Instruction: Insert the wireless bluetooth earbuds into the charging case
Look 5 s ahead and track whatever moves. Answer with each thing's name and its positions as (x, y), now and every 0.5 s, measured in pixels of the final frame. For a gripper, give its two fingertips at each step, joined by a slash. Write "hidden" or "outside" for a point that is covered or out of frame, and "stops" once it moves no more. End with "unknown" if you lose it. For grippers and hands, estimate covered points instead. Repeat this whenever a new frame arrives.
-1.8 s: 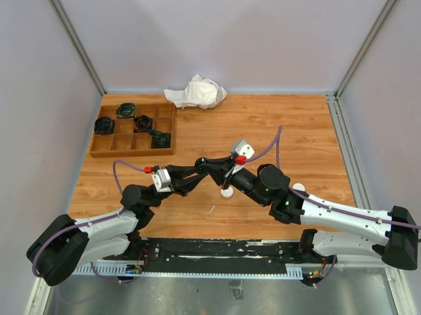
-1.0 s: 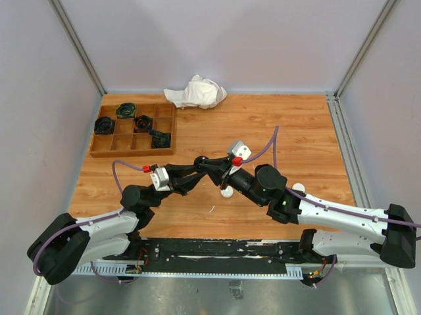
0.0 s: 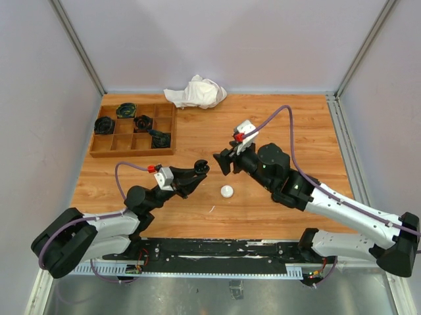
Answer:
black charging case: (201, 167) (200, 170) (199, 173) (199, 175) stops
black earbud: (203, 169) (202, 172) (200, 175) (200, 177) stops
black earbud: hidden hidden hidden (262, 167) (260, 167) (259, 167) (256, 168) (252, 170) stops
robot's left gripper: (203, 169)/(206, 174) (202, 174)/(205, 178) (200, 177)/(203, 181) stops
robot's right gripper: (214, 153)/(229, 142) (248, 154)/(264, 150) (262, 166)/(275, 165) (261, 166)/(271, 166) (258, 164)/(265, 164) (257, 164)/(264, 163) (253, 167)/(258, 166) stops

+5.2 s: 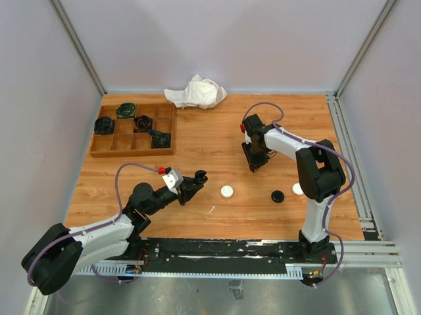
black charging case: (201, 177) (201, 177) (202, 174) (203, 172) (205, 169) (203, 169) (202, 168) (201, 167) (202, 167) (202, 169) (202, 171)
black earbud: (202, 179) (202, 179) (203, 176) (204, 174) (206, 171) hidden hidden hidden hidden hidden (204, 173)
black earbud: (253, 171) (253, 171) (251, 169) hidden hidden hidden hidden hidden hidden hidden (200, 173)
robot's left gripper: (200, 180)/(203, 184) (200, 180)/(203, 184) (202, 178)/(205, 182) (203, 175)/(206, 179) (205, 172)/(208, 176) (206, 171)/(208, 176) (205, 170)/(207, 175) (205, 169)/(207, 175) (205, 170)/(207, 175) (205, 170)/(207, 175) (203, 174)/(206, 178)
robot's right gripper: (252, 169)/(257, 168) (251, 168)/(256, 167) (249, 167)/(253, 166) (238, 156)/(242, 155) (221, 153)/(225, 150) (204, 165)/(207, 160) (200, 167)/(203, 162) (200, 168)/(203, 163) (200, 168)/(204, 164) (204, 169)/(208, 165) (214, 175)/(221, 166)

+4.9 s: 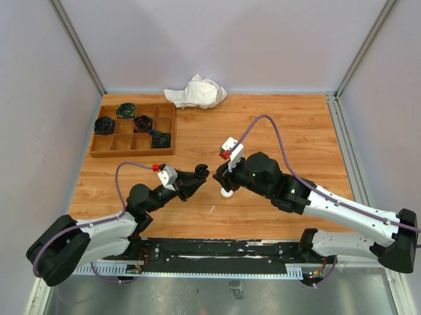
robot's right gripper: (214, 174)/(221, 165) (206, 174)/(216, 164) (202, 174)/(209, 167) (201, 175)/(206, 171) (201, 176)/(205, 172) (200, 174)/(203, 172) (200, 168)/(202, 166) (195, 165)/(197, 163) stops

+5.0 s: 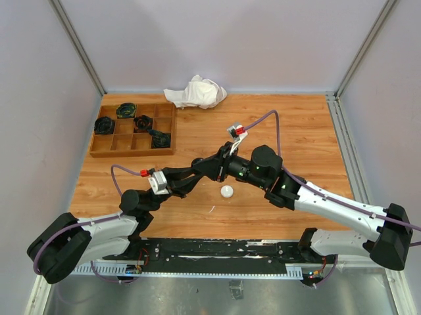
black charging case: (197, 165) (197, 164) (197, 163) (198, 163) (202, 169) (207, 174) (211, 177) (213, 183) (214, 191) stops
robot's left gripper: (202, 167)/(205, 172) (201, 165)/(204, 170) (201, 165)/(204, 170) (200, 164)/(203, 168) (205, 172)/(207, 177) (210, 176)/(212, 182) (213, 179)/(214, 184) (213, 188)/(215, 190) (215, 198)/(218, 197) (208, 196)/(220, 194) (177, 172)/(197, 169)
robot's right gripper: (195, 164)/(197, 162) (197, 162)/(199, 161) (199, 161)/(202, 160) (199, 168)/(203, 166) (210, 162)/(219, 151) (205, 184)/(209, 169) (206, 186)/(209, 170) (233, 168)/(250, 154) (255, 165)/(277, 156) (261, 162)/(286, 154) (281, 163)/(309, 158)

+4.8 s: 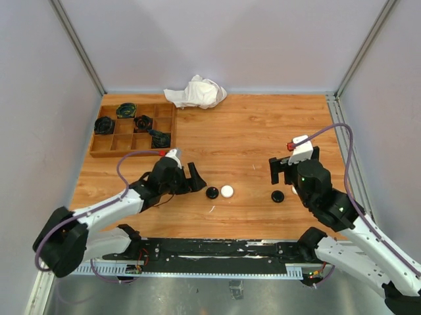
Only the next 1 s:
robot's left gripper: (188, 186)/(205, 183) (147, 158)/(170, 156) (136, 160)/(160, 159)
robot's right gripper: (273, 163)/(300, 156) (293, 163)/(322, 160) (299, 164)/(329, 162)

